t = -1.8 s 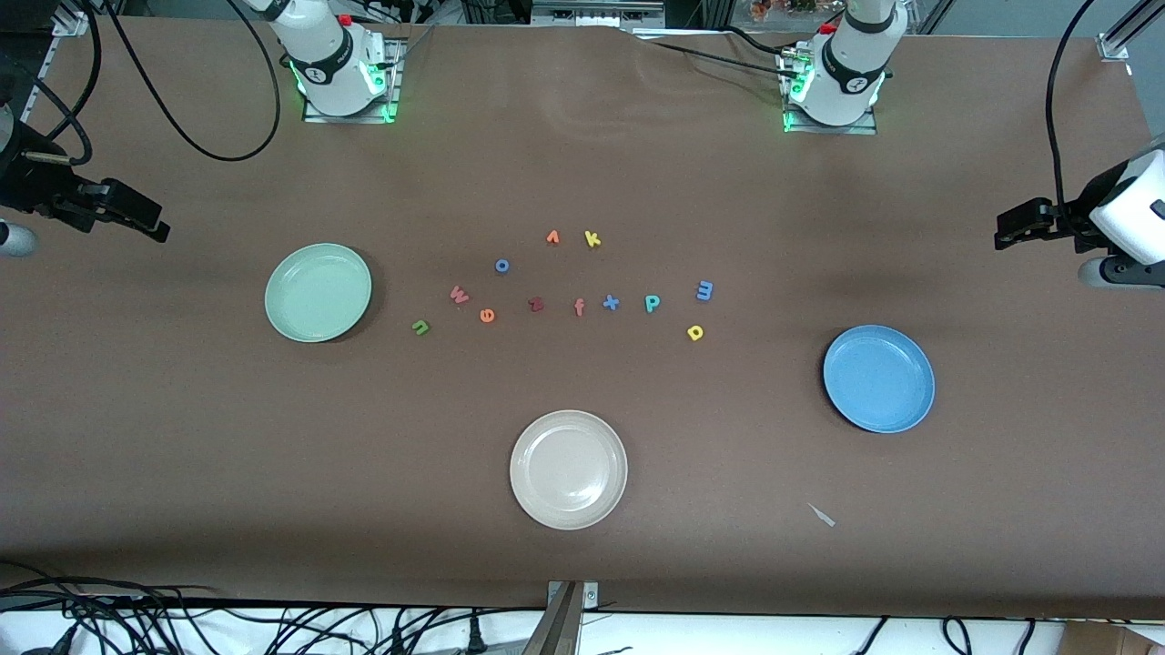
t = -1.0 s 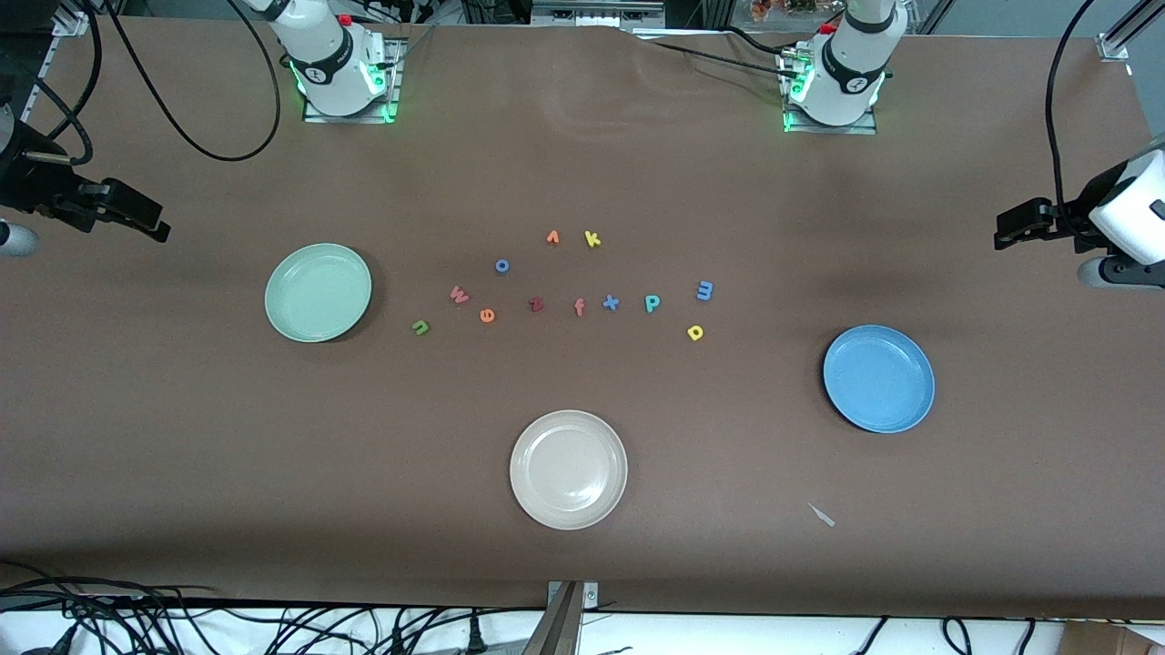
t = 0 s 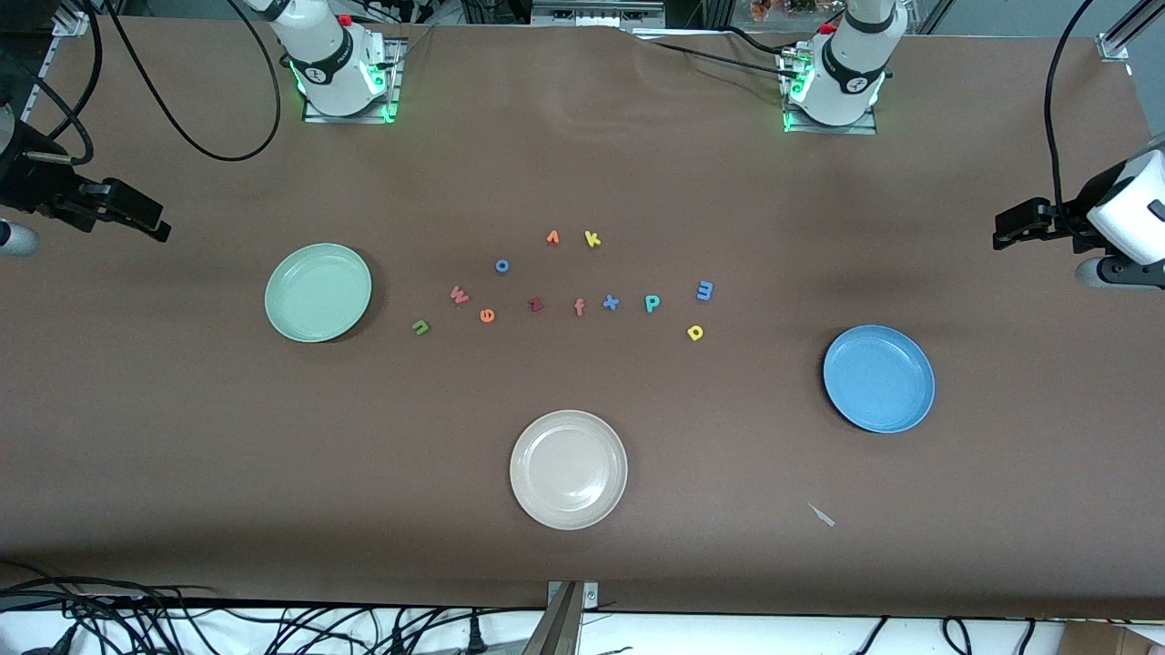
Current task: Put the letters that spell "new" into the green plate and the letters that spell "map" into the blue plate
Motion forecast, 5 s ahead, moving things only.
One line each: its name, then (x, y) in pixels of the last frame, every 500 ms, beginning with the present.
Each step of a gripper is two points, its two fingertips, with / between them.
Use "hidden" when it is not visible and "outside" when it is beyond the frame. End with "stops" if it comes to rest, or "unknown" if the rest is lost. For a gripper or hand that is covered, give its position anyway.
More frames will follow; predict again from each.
robot's left gripper: (998, 242)/(1072, 245) (997, 242)/(1071, 245) (997, 242)/(1071, 245) (996, 242)/(1070, 245) (995, 242)/(1069, 246) (994, 242)/(1068, 246) (994, 242)/(1067, 246) (993, 243)/(1067, 246) (991, 243)/(1065, 247) (955, 248)/(1027, 256) (821, 251)/(881, 269)
robot's right gripper: (97, 227)/(165, 235) (97, 226)/(165, 235) (98, 225)/(166, 234) (98, 225)/(166, 233) (98, 225)/(167, 232) (94, 224)/(164, 231) (95, 222)/(165, 230) (95, 222)/(165, 230) (97, 220)/(167, 228) (117, 216)/(188, 223) (198, 231)/(262, 241)

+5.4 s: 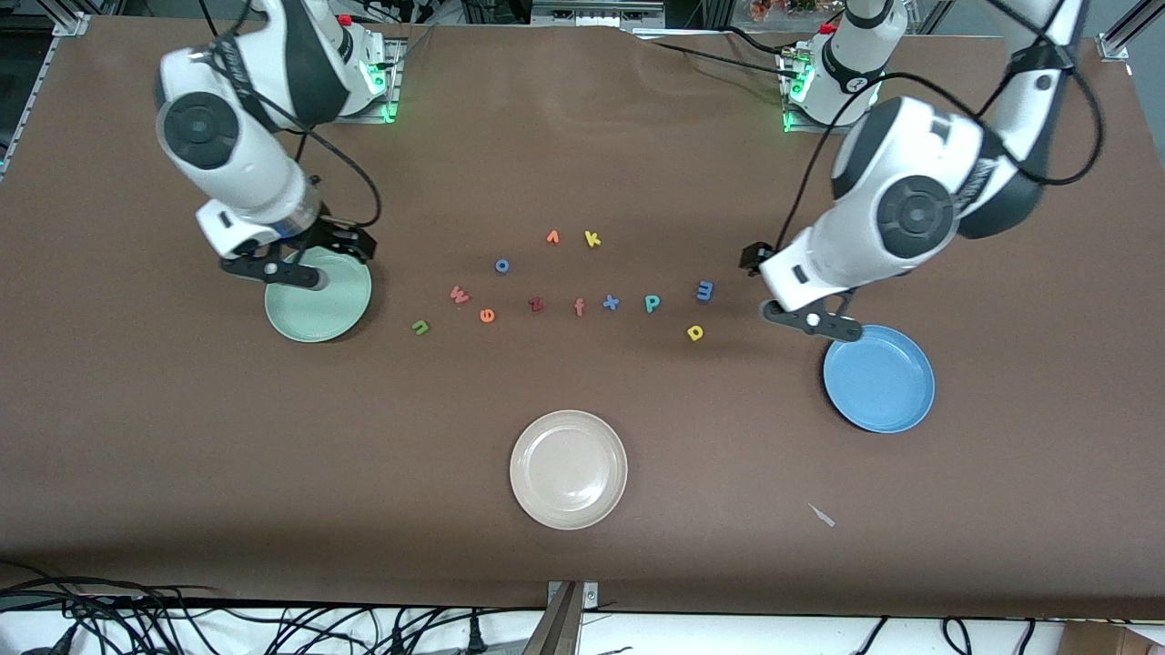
green letter n: (420, 327) (420, 327) (420, 327) hidden hidden hidden hidden hidden hidden hidden (339, 297)
robot's left gripper: (753, 270)/(810, 285) (701, 275)/(751, 289) (680, 289)/(726, 300) (682, 290)/(723, 300) (693, 294)/(712, 298) (699, 292)/(712, 295) (748, 307)/(762, 311) (837, 336)/(852, 339) (865, 342)/(881, 346) (849, 359)/(896, 372) (766, 347)/(816, 357)
robot's right gripper: (305, 248)/(361, 258) (366, 286)/(411, 305) (404, 306)/(436, 334) (406, 316)/(430, 339) (415, 328)/(424, 336) (370, 322)/(381, 330) (327, 299)/(341, 308) (359, 287)/(396, 316) (443, 277)/(470, 313) (448, 279)/(471, 311) (452, 283)/(469, 308)

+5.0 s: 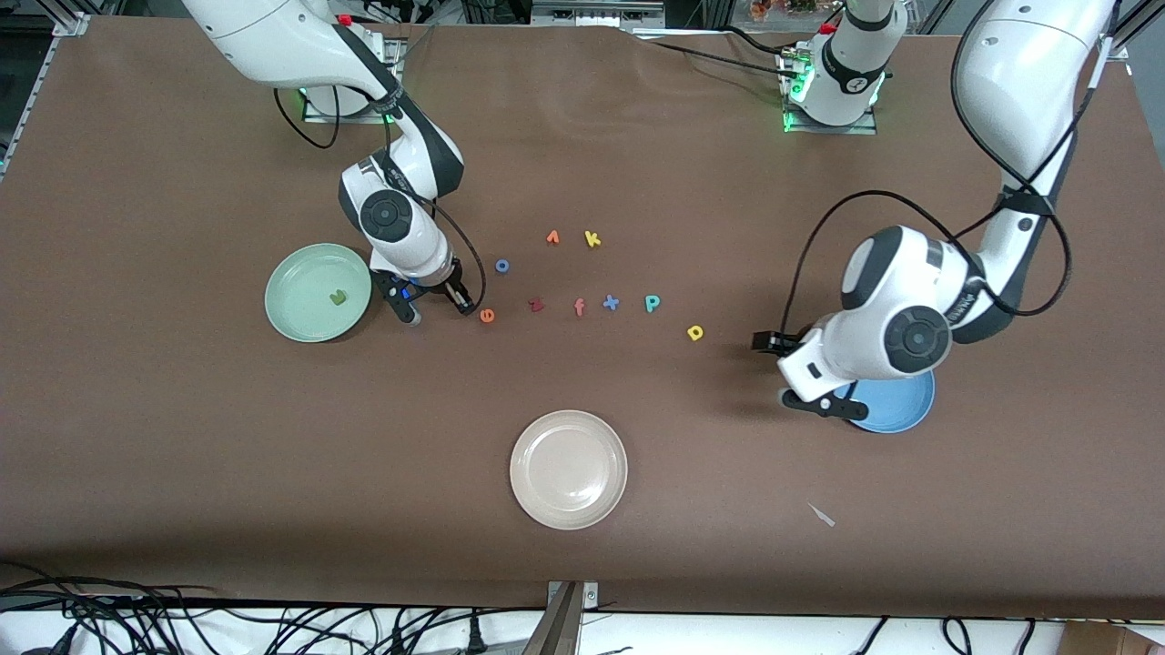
red letter w: (459, 295) hidden hidden hidden (319, 300) stops
yellow letter a: (695, 333) hidden hidden hidden hidden hidden hidden hidden hidden (881, 369) (881, 369)
robot's left gripper: (759, 346)/(809, 356) (692, 339)/(740, 342) (675, 329)/(720, 329) (681, 332)/(716, 332) (680, 331)/(704, 332) (689, 334)/(704, 334) (753, 348)/(770, 350) (846, 357)/(862, 365) (863, 357)/(897, 378) (771, 348)/(820, 362) (670, 318)/(720, 320)
robot's right gripper: (453, 286)/(469, 307) (454, 292)/(465, 306) (366, 293)/(381, 306) (313, 284)/(329, 294) (318, 276)/(355, 301) (414, 276)/(449, 306) (461, 297)/(493, 325) (472, 304)/(498, 327) (475, 304)/(501, 326) (480, 306)/(506, 328) (489, 308)/(515, 330)

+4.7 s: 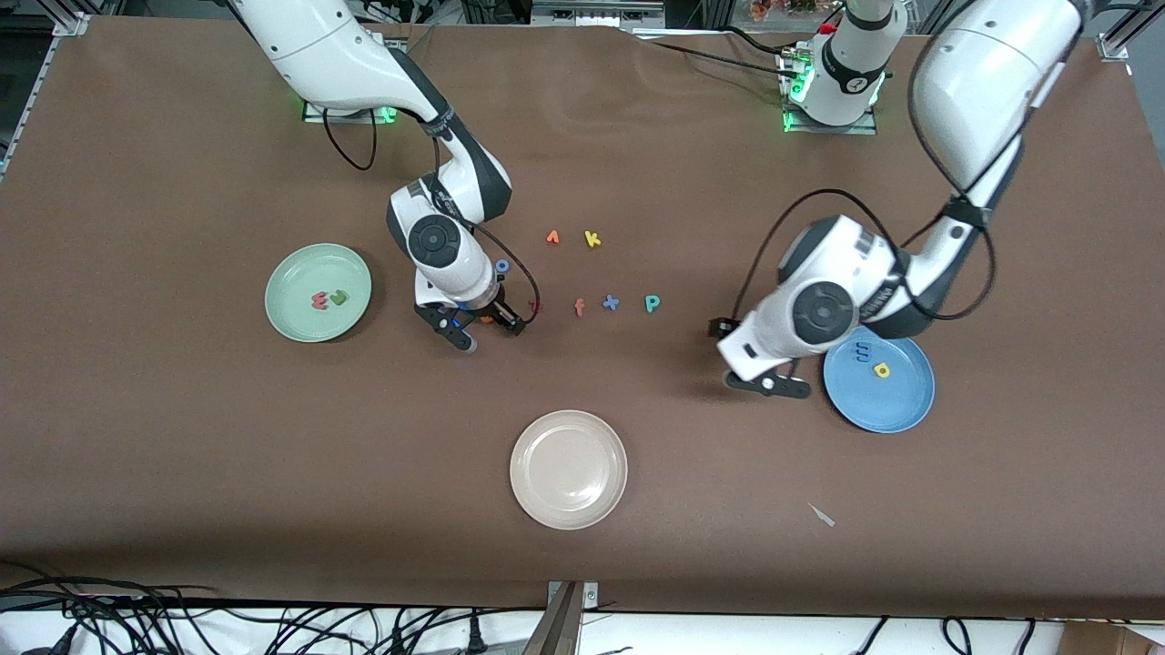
teal letter p: (652, 302) hidden hidden hidden hidden hidden hidden hidden (850, 377) stops
robot's left gripper: (720, 333)/(770, 341) (641, 305)/(688, 304) (632, 301)/(674, 296) (638, 301)/(666, 297) (645, 302)/(659, 300) (719, 333)/(734, 332) (834, 353)/(850, 357) (852, 358)/(886, 371) (857, 353)/(910, 370) (861, 333)/(916, 347) (913, 279)/(972, 283)
robot's right gripper: (488, 306)/(515, 328) (480, 312)/(506, 334) (482, 319)/(496, 330) (476, 324)/(486, 333) (414, 329)/(426, 336) (341, 324)/(354, 329) (309, 299)/(331, 306) (292, 297)/(338, 312) (214, 274)/(270, 284) (170, 241)/(237, 249) (111, 243)/(179, 251)

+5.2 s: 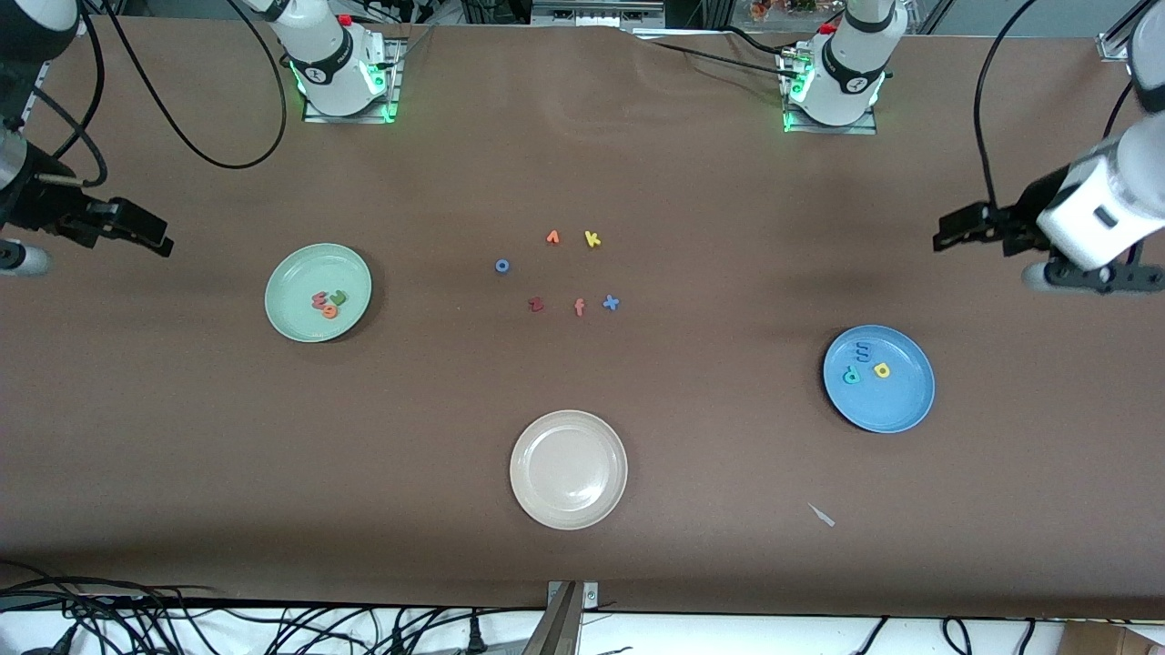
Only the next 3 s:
robot's left gripper: (937, 243)/(1001, 247) (951, 222)/(1018, 225) (953, 233)/(1021, 236) (954, 237)/(1028, 239) stops
robot's right gripper: (100, 242)/(169, 249) (112, 220)/(184, 225) (101, 219)/(173, 226) (106, 220)/(178, 225) (99, 221)/(171, 225) stops

